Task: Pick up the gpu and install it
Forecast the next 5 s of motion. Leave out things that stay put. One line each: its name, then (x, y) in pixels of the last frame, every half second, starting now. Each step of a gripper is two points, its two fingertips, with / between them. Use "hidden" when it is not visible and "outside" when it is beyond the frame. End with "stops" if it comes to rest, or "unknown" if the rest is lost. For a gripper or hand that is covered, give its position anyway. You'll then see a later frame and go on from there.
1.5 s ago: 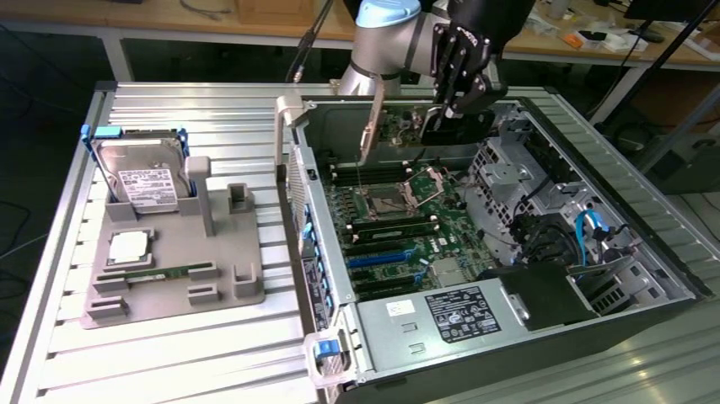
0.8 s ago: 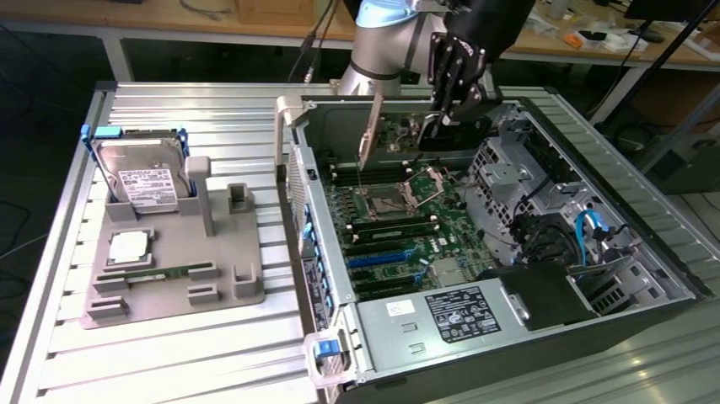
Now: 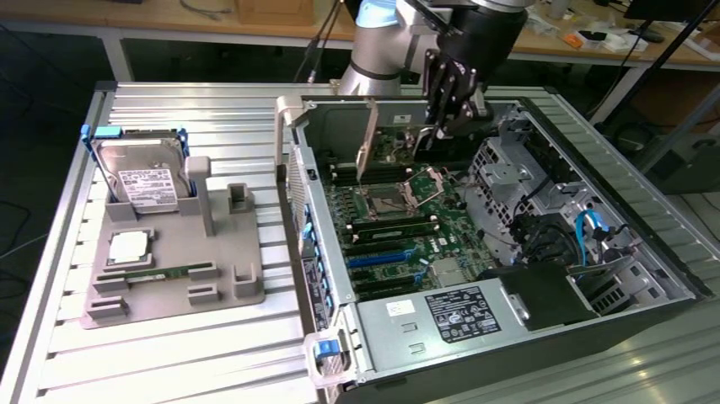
graphics card: (420, 145) (419, 147) (419, 149) (419, 151) (419, 154) (420, 159) (421, 163) (421, 167) stops
gripper: (430, 132)/(435, 141) (429, 135)/(433, 144) (429, 135)/(433, 145) (430, 138)/(434, 148) (431, 142)/(436, 152) (432, 147)/(437, 157) (434, 152)/(439, 162) (434, 158)/(439, 168) stops

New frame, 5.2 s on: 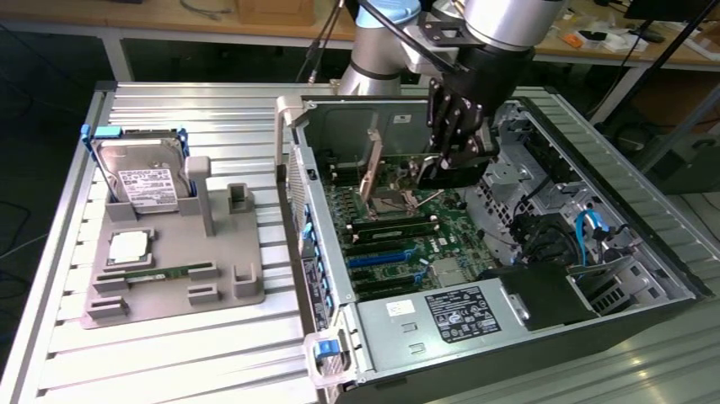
graphics card: (422, 172) (423, 175) (421, 180) (414, 187) (408, 194) (406, 199) (403, 205) (399, 210) (395, 214) (391, 218) (391, 222)
gripper: (435, 160)/(439, 170) (435, 162)/(440, 173) (431, 169)/(436, 179) (424, 175)/(428, 185) (420, 181)/(425, 192) (417, 186)/(422, 197) (415, 192)/(419, 202) (409, 199)/(414, 209) (401, 203)/(405, 214) stops

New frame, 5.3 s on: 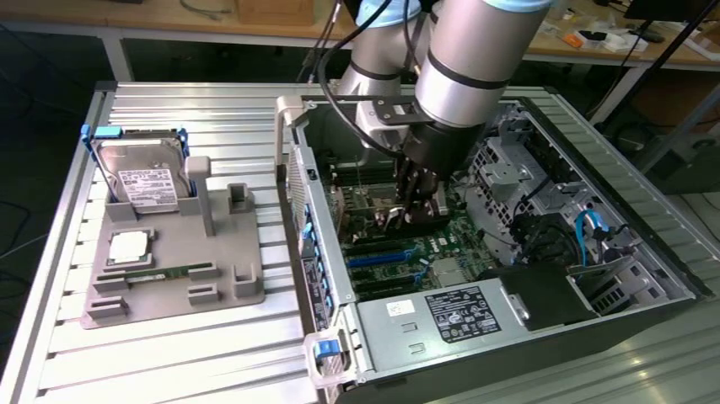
graphics card: (390, 224) (390, 228) (389, 233) (387, 237) (386, 239) stops
gripper: (401, 211)/(405, 222) (401, 216)/(405, 227) (400, 220)/(404, 231) (399, 224)/(403, 235) (398, 227)/(402, 237) (398, 227)/(402, 238) (398, 227)/(401, 238) (395, 228)/(399, 239) stops

